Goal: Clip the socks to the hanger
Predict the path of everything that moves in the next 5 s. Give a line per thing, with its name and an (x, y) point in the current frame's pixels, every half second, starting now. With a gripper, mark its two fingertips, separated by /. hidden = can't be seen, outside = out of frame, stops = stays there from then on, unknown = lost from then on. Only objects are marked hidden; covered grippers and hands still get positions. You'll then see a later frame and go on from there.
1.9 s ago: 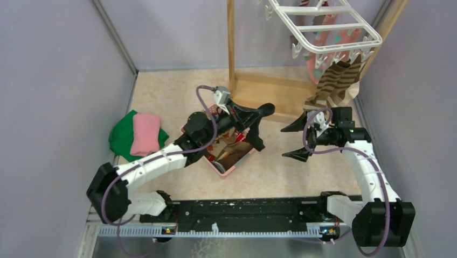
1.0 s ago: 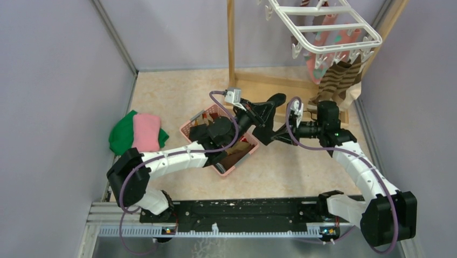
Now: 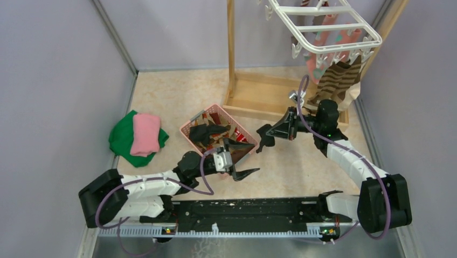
black sock: (266, 137) (266, 133) (266, 133) (267, 150) (268, 165) (270, 168) (269, 166) stops
robot's left gripper: (254, 146)/(260, 168) (254, 140)/(263, 153) (261, 144)/(261, 144) (265, 148)/(265, 148) (267, 161)/(267, 161) (270, 158)/(270, 158) (268, 152)/(268, 159) (246, 149)/(253, 171) (254, 145)/(258, 158) (260, 150)/(261, 162) (264, 154)/(264, 154)
robot's right gripper: (266, 132)/(266, 132) (265, 129)/(265, 129) (265, 130)/(266, 129) (277, 152)/(276, 131) (277, 163)/(273, 145) (272, 160)/(270, 150) (270, 154)/(270, 154) stops

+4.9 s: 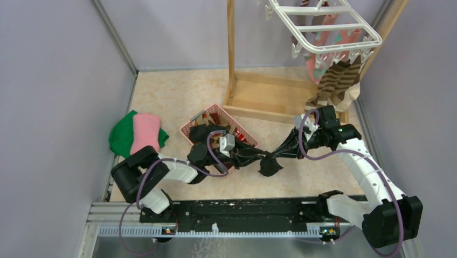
black sock: (269, 164) (267, 162) (265, 166) (263, 159) (262, 154) (264, 153) (269, 152) (279, 144) (285, 140) (283, 141) (281, 137)
robot's left gripper: (264, 152)/(264, 156) (258, 154)/(258, 154) (259, 154)/(259, 154) (258, 149)/(258, 149) (260, 143)/(260, 143) (259, 139)/(259, 139) (240, 128)/(247, 141) (244, 129)/(250, 148) (259, 120)/(259, 142) (278, 123)/(272, 144) (287, 122)/(286, 127)
robot's right gripper: (271, 155)/(271, 155) (271, 153)/(271, 153) (274, 159)/(269, 143) (274, 160)/(269, 141) (271, 153)/(269, 139) (270, 144)/(270, 143) (276, 145)/(276, 144) (292, 131)/(292, 130) (298, 128)/(299, 128) (296, 132)/(296, 131) (293, 125)/(293, 125)

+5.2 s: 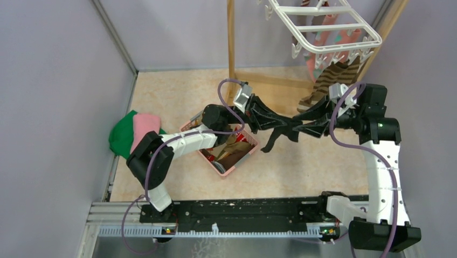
black sock: (283, 132) (283, 117) (283, 104) (281, 106) (282, 107) (282, 108) (292, 118) (307, 124) (311, 124) stops
robot's left gripper: (287, 121)/(287, 121) (282, 93)/(282, 93) (284, 89)/(284, 89) (279, 89)/(279, 89) (281, 92)/(281, 92) (283, 91)/(283, 91) (269, 91)/(272, 106) (266, 85)/(271, 103) (296, 70)/(306, 88) (309, 59)/(323, 74) (316, 49)/(332, 64)
robot's right gripper: (293, 126)/(293, 118) (297, 117)/(299, 90) (286, 107)/(286, 92) (291, 108)/(290, 92) (291, 99)/(291, 91) (290, 95)/(290, 94) (295, 106)/(295, 106) (310, 111)/(310, 110) stops

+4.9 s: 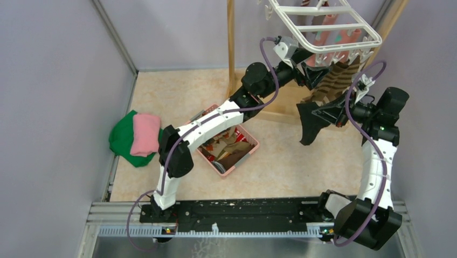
black sock: (311, 121) (311, 122) (311, 122) (311, 122) (312, 121) (313, 118) (313, 103) (304, 103) (307, 96) stops
robot's left gripper: (315, 51)/(331, 66) (315, 50)/(331, 62) (318, 44)/(332, 55) (319, 47)/(332, 56) (325, 50)/(329, 52) (327, 51)/(330, 54) (325, 50)/(328, 52) (324, 51)/(326, 53) stops
robot's right gripper: (313, 110)/(313, 109) (313, 110)/(313, 110) (313, 110)/(313, 110) (313, 110)/(313, 110) (313, 110)/(313, 110) (315, 104)/(315, 104) (317, 91)/(317, 91) (313, 88)/(312, 88) (317, 81)/(317, 81) stops

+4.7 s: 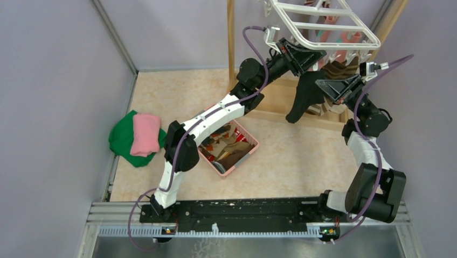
black sock: (306, 95) (306, 94) (307, 92) (310, 89) (311, 86) (310, 88) (309, 86) (309, 86) (307, 84) stops
robot's left gripper: (322, 49)/(324, 51) (322, 49)/(324, 50) (323, 49)/(324, 50) (322, 49)/(323, 51) (321, 51)/(322, 52) (321, 51)/(322, 53) (320, 50)/(321, 52) (319, 51)/(323, 56) (302, 61)/(311, 69) (272, 100)/(281, 118) (242, 127)/(254, 143)
robot's right gripper: (316, 80)/(316, 80) (316, 78)/(315, 78) (317, 76)/(317, 76) (319, 71)/(319, 71) (318, 70)/(318, 70) (318, 71)/(318, 71) (318, 70)/(318, 70) (318, 70)/(318, 70) (321, 80)/(320, 77) (311, 121)/(315, 110) (307, 136)/(314, 122)

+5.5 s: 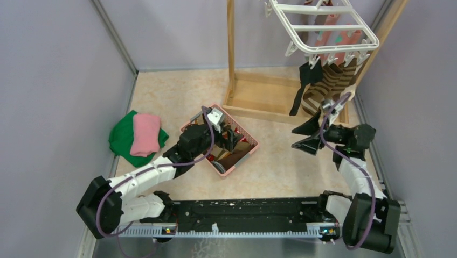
black sock: (206, 133) (206, 133) (206, 133) (206, 133) (211, 133) (235, 137) (255, 144) (267, 151) (270, 150) (269, 147) (269, 145)
robot's left gripper: (226, 123)/(241, 135) (210, 123)/(221, 127) (212, 126)/(220, 131) (208, 129)/(214, 132) (214, 128)/(214, 128) (231, 124)/(231, 124) (257, 138)/(257, 138) (270, 139)/(270, 139) (273, 133)/(273, 133) (237, 109)/(238, 119) (248, 139)/(250, 163)
robot's right gripper: (292, 143)/(292, 130) (272, 148)/(277, 132) (277, 153)/(284, 136) (277, 154)/(284, 137) (277, 154)/(283, 137) (276, 162)/(278, 143) (281, 158)/(277, 134) (276, 165)/(271, 144) (270, 153)/(270, 153) (271, 152)/(271, 151) (272, 145)/(272, 145)

